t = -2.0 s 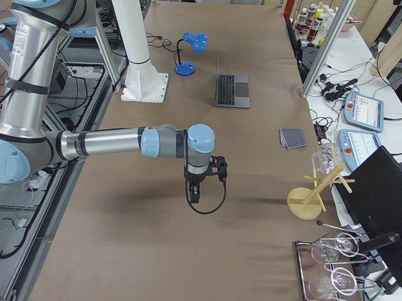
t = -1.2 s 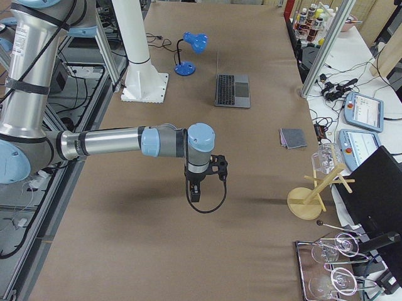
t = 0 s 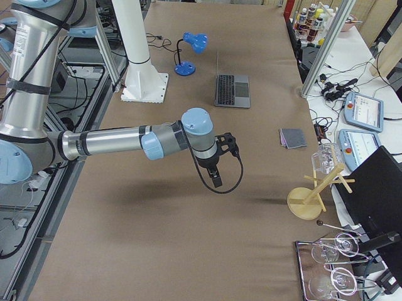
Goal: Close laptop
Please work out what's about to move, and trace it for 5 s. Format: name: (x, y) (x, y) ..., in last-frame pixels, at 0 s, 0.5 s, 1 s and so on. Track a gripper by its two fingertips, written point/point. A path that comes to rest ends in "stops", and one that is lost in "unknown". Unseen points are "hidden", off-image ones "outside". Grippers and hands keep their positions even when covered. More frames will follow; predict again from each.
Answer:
robot's left gripper: outside outside outside outside/(236, 1) (233, 11)/(229, 13) (224, 19)/(221, 20) (219, 25)/(217, 26) (214, 34)/(214, 34) (216, 41)/(216, 41) (212, 44)/(212, 44) (208, 48)/(208, 48)
robot's right gripper: (210, 166)/(218, 185) (216, 158)/(226, 176) (219, 144)/(228, 162) (217, 120)/(222, 138) (209, 102)/(209, 119) (203, 92)/(201, 107) (198, 85)/(196, 95) (193, 81)/(192, 82) (190, 76)/(190, 76) (192, 75)/(192, 75) (200, 76)/(200, 76)

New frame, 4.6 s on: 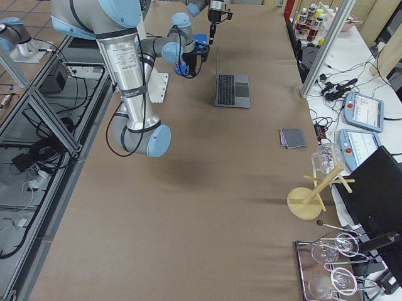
robot's left gripper: (211, 46)/(211, 46) (208, 48)/(208, 48) (209, 50)/(209, 50) (211, 51)/(211, 51) (211, 52)/(211, 52) (213, 52)/(213, 52) (217, 53)/(217, 53) (224, 53)/(224, 53) (229, 57)/(229, 57) (234, 60)/(234, 60) (239, 63)/(239, 63)
robot's right gripper: (194, 76)/(194, 76) (202, 75)/(202, 75) (206, 76)/(206, 76) (208, 77)/(208, 77) (210, 78)/(210, 78) (214, 78)/(214, 78) (218, 79)/(218, 79) (225, 81)/(225, 81) (232, 83)/(232, 83) (237, 84)/(237, 84) (240, 86)/(240, 86)

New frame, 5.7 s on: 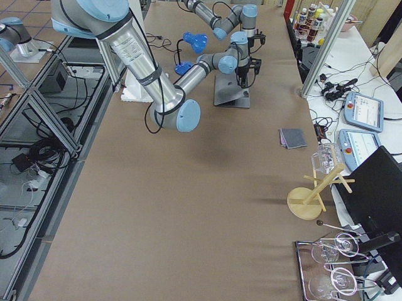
robot's left gripper: (246, 67)/(246, 67) (249, 69)/(249, 69) (250, 72)/(250, 72) (247, 76)/(247, 76) (248, 73)/(248, 73) (250, 60)/(250, 61) (246, 29)/(243, 35) (242, 7)/(237, 13) outside outside outside
robot's right gripper: (243, 88)/(243, 88) (248, 93)/(248, 93) (250, 97)/(250, 97) (249, 98)/(249, 98) (253, 96)/(253, 96) (260, 98)/(260, 98) (261, 116)/(262, 125) (248, 156)/(254, 173) (218, 195)/(222, 217) (198, 210)/(200, 233) (199, 209)/(202, 232)

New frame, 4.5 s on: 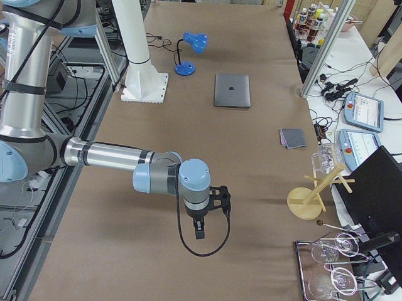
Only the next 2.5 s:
robot's right gripper: (198, 210)/(200, 233) (199, 209)/(202, 232) (205, 188)/(207, 209) (202, 180)/(203, 201) (199, 181)/(200, 203) (199, 181)/(200, 203)

